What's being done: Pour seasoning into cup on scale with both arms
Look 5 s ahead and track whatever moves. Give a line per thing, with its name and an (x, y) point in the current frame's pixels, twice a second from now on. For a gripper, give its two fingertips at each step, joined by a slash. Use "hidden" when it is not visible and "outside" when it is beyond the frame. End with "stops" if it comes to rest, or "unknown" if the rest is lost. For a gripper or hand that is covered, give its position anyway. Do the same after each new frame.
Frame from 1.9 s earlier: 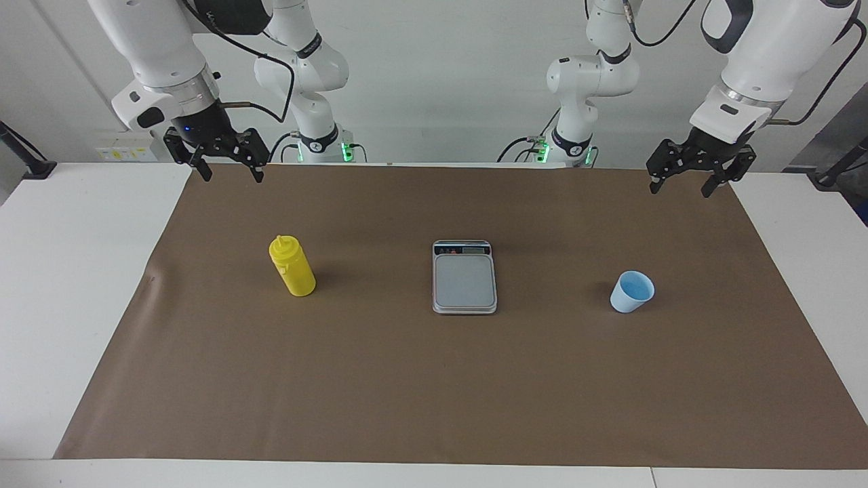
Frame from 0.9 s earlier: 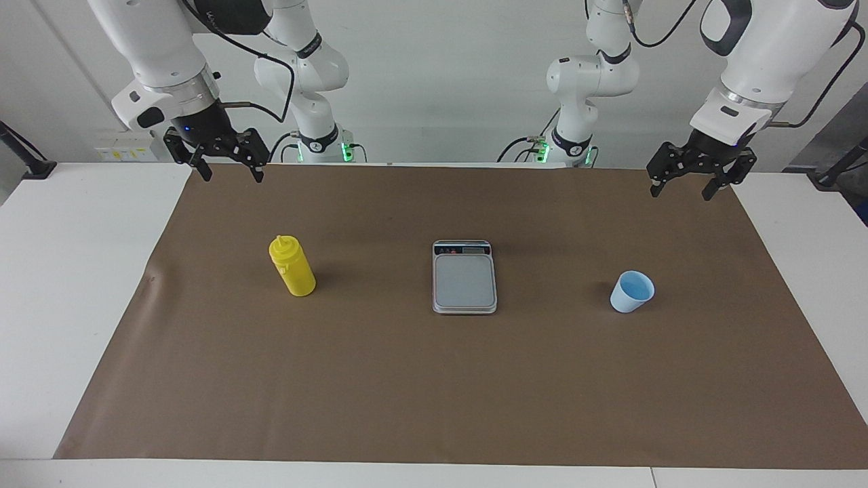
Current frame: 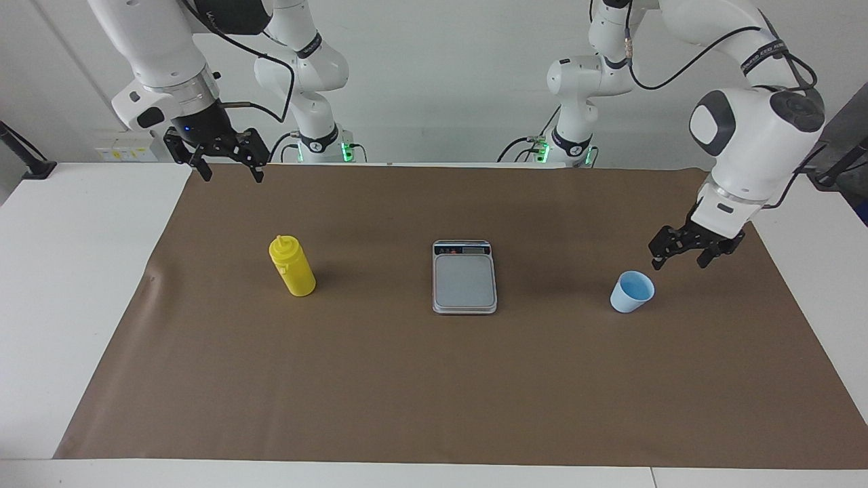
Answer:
light blue cup: (632, 291) (632, 291) (632, 291) (633, 293) (635, 294) (641, 285) (567, 271) (511, 264) (485, 268) (469, 270) (468, 271)
robot's left gripper: (660, 266)/(703, 264) (652, 283)/(689, 278) (639, 290)/(673, 284) (637, 295)/(666, 289) (650, 295)/(652, 295) (662, 288)/(664, 288) (584, 273)/(585, 273) (522, 265)/(524, 265) (493, 270)/(495, 270) (482, 271)/(484, 271) (482, 274)/(483, 274)

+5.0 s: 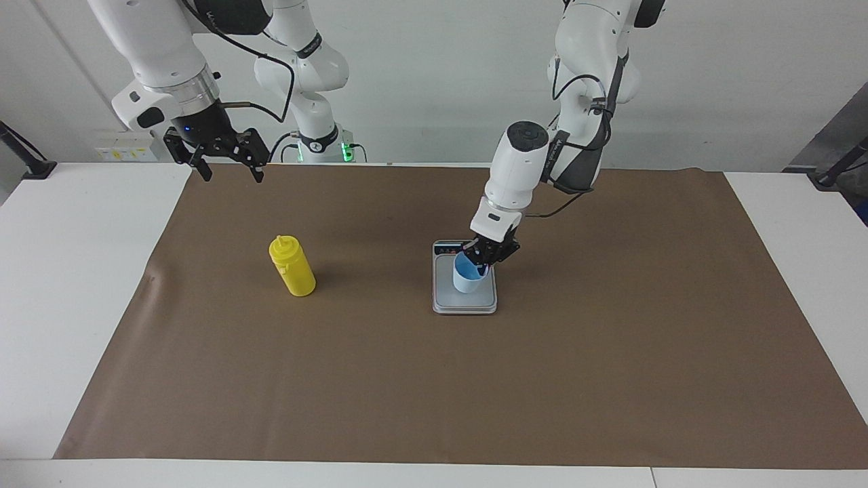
robot's left gripper: (482, 274)/(483, 274) (471, 275)/(487, 272) (507, 274)/(544, 266) (577, 255)/(617, 251) (619, 234)/(663, 234) (643, 215)/(690, 216) (657, 197)/(707, 198) (654, 196)/(703, 197) (655, 185)/(704, 187) stops
robot's right gripper: (210, 177)/(258, 179) (210, 177)/(258, 179) (210, 177)/(258, 179) (210, 177)/(258, 179) (212, 176)/(260, 177) (212, 184)/(262, 177) (212, 222)/(253, 199) (238, 251)/(267, 220) (257, 270)/(282, 239) (276, 290)/(300, 259) (298, 295)/(319, 265)

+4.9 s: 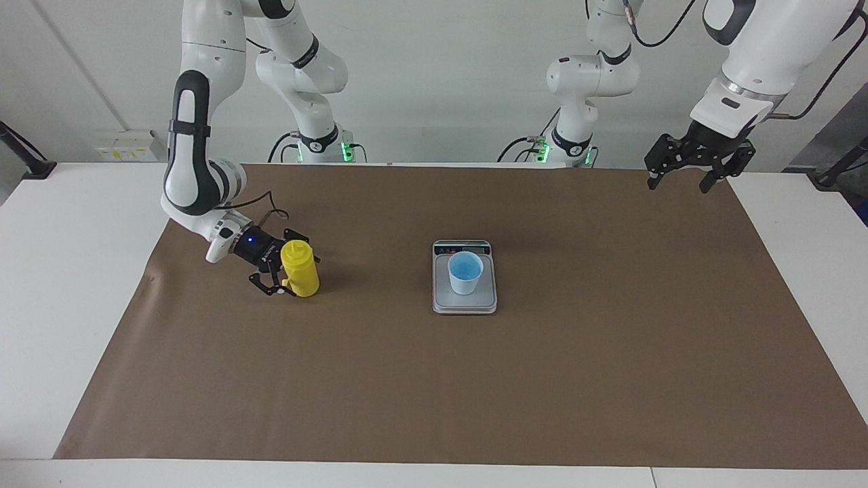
yellow squeeze bottle: (300, 268) (294, 274) (308, 277) (327, 276) (361, 274) (387, 274) (396, 274) (405, 273) (404, 265) stops
robot's right gripper: (297, 295)/(319, 264) (302, 294)/(316, 274) (314, 303)/(327, 285) (330, 296)/(339, 280) (359, 299)/(367, 283) (388, 292)/(393, 279) (397, 296)/(395, 285) (407, 293)/(400, 284) (404, 286)/(396, 277) stops

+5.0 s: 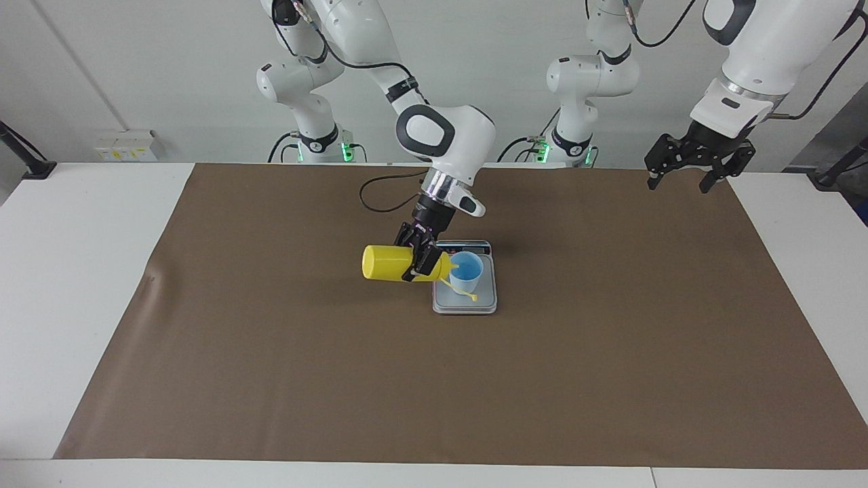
yellow squeeze bottle: (406, 264) (388, 254) (362, 239) (337, 229) (306, 232) (291, 241) (290, 258) (291, 271) (291, 279) stops
robot's right gripper: (405, 285)/(397, 276) (392, 273)/(388, 264) (370, 261)/(376, 249) (333, 250)/(344, 235) (309, 257)/(319, 239) (291, 263)/(303, 246) (302, 279)/(313, 263) (300, 290)/(312, 275) (301, 298)/(313, 283) (301, 300)/(316, 279) (285, 303)/(308, 273)

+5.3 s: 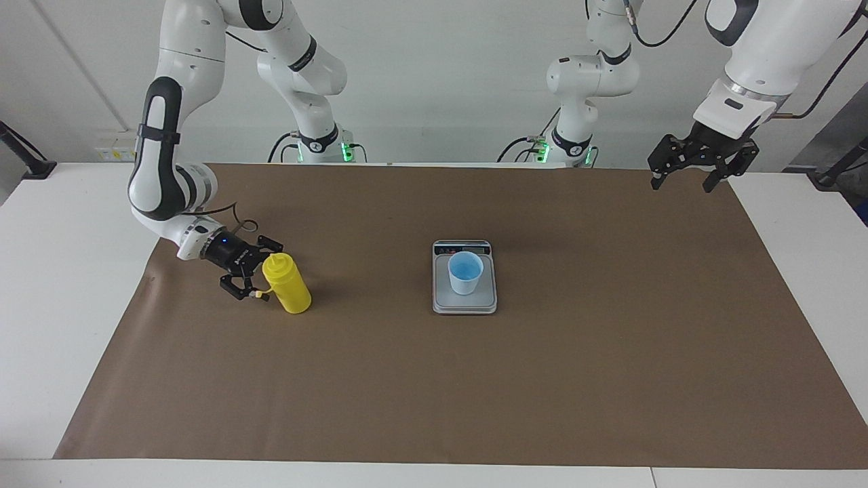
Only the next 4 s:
robot's right gripper: (270, 298)/(292, 270) (228, 298)/(246, 271) (210, 281)/(234, 252) (210, 255)/(244, 227) (219, 226)/(264, 211) (199, 217)/(251, 209) (201, 208)/(253, 203) (210, 200)/(259, 203) (215, 200)/(263, 203)

